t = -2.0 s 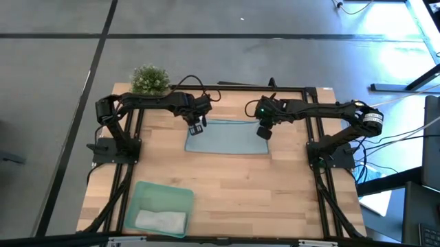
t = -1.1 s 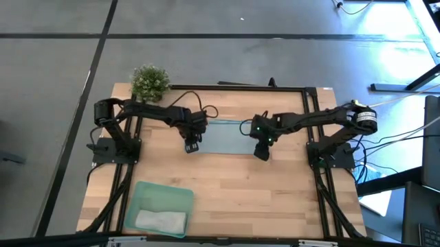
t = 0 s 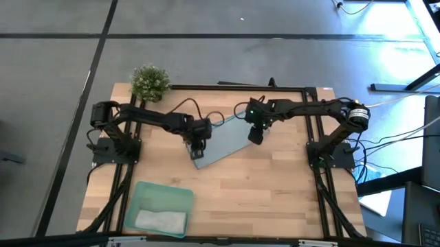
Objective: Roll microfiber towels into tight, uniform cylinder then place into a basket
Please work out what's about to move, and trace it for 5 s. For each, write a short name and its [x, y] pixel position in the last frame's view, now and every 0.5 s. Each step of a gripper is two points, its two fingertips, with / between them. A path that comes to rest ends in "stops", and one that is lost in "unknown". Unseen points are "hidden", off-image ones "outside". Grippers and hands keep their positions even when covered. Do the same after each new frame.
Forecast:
light blue microfiber towel: [226, 137] [225, 137] [224, 137] [223, 137] [223, 135] [222, 134] [222, 134] [222, 134] [223, 133] [222, 127] [222, 122]
robot's left gripper: [202, 145]/[203, 148] [191, 141]/[192, 144] [198, 157]/[198, 160] [200, 143]/[200, 146] [203, 153]/[203, 156] [207, 156]/[207, 159] [208, 145]/[208, 148] stops
robot's right gripper: [251, 133]/[254, 127] [248, 144]/[250, 139] [243, 129]/[246, 124] [236, 140]/[237, 134] [236, 141]/[237, 135] [233, 134]/[233, 127] [242, 167]/[237, 161] [238, 172]/[234, 166] [236, 167]/[236, 166] [229, 146]/[229, 146] [232, 117]/[232, 117]

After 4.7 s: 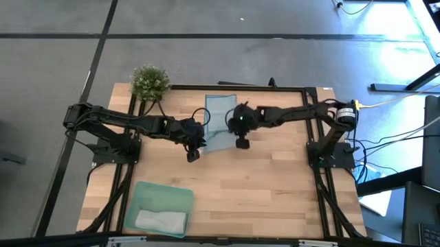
robot's right gripper: [230, 133]/[230, 133] [231, 118]/[231, 118] [233, 114]/[233, 113] [232, 109]/[233, 104] [231, 128]/[231, 121] [234, 138]/[233, 132] [237, 135]/[237, 132] [236, 148]/[236, 148] [236, 146]/[236, 146] [236, 131]/[236, 131] [235, 122]/[235, 122]

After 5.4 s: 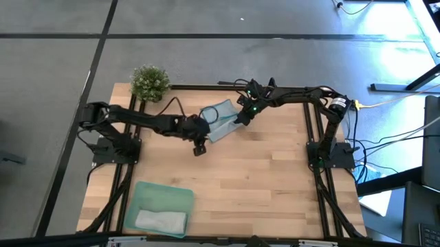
light blue microfiber towel: [221, 121] [221, 121] [221, 121] [220, 119] [220, 117] [219, 122] [218, 130] [215, 133] [215, 132] [215, 128] [213, 123]
robot's left gripper: [207, 136]/[208, 139] [212, 135]/[213, 138] [212, 134]/[213, 136] [211, 127]/[211, 127] [209, 123]/[209, 123] [207, 131]/[207, 131] [208, 145]/[208, 145] [208, 148]/[208, 148] [208, 148]/[208, 148] [206, 138]/[206, 138] [200, 133]/[200, 133]
robot's right gripper: [235, 122]/[235, 122] [235, 122]/[235, 122] [235, 122]/[235, 122] [235, 122]/[235, 122] [235, 122]/[235, 122] [235, 121]/[235, 121] [232, 124]/[232, 124] [226, 122]/[226, 121] [221, 120]/[221, 120] stops

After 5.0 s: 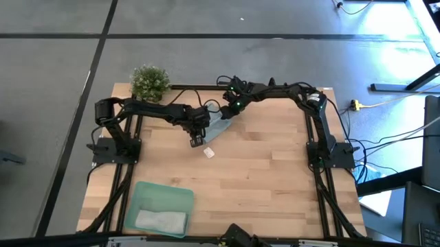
light blue microfiber towel: [213, 123] [213, 123] [214, 123] [214, 124] [213, 129] [210, 139] [209, 145] stops
robot's left gripper: [200, 133]/[200, 133] [201, 129]/[201, 132] [203, 122]/[204, 125] [215, 129]/[216, 132] [215, 138]/[215, 141] [210, 156]/[209, 159] [205, 137]/[205, 141] [196, 133]/[197, 136] stops
robot's right gripper: [222, 118]/[222, 118] [220, 119]/[224, 118] [224, 112]/[228, 112] [232, 105]/[236, 103] [239, 97]/[243, 93] [244, 100]/[246, 94] [245, 124]/[243, 116] [232, 150]/[228, 142] [228, 158]/[225, 151] [228, 156]/[225, 150] [226, 155]/[226, 154]

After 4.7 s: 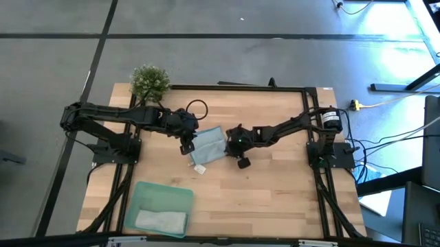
light blue microfiber towel: [208, 145] [208, 149] [209, 143] [211, 138] [213, 137] stops
robot's left gripper: [196, 133]/[197, 136] [196, 133]/[197, 136] [195, 138]/[196, 141] [198, 148]/[198, 151] [200, 136]/[201, 140] [201, 136]/[202, 139] [201, 137]/[202, 140] [201, 137]/[202, 140] [201, 138]/[202, 141] [202, 131]/[203, 134] [210, 135]/[210, 138]
robot's right gripper: [228, 154]/[226, 151] [225, 156]/[225, 156] [221, 140]/[221, 140] [222, 135]/[222, 134] [222, 135]/[222, 135] [222, 135]/[222, 135] [224, 126]/[224, 125] [225, 128]/[226, 127] [227, 132]/[228, 131] stops

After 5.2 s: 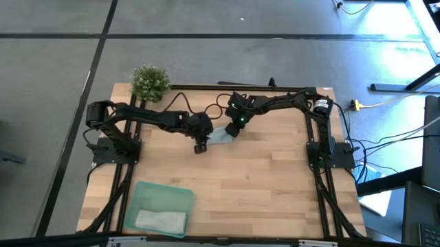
robot's right gripper: [228, 133]/[229, 132] [228, 133]/[228, 132] [228, 133]/[228, 132] [227, 132]/[228, 132] [226, 131]/[226, 130] [225, 131]/[226, 130] [225, 131]/[226, 130] [225, 131]/[226, 130] [223, 129]/[224, 128] stops

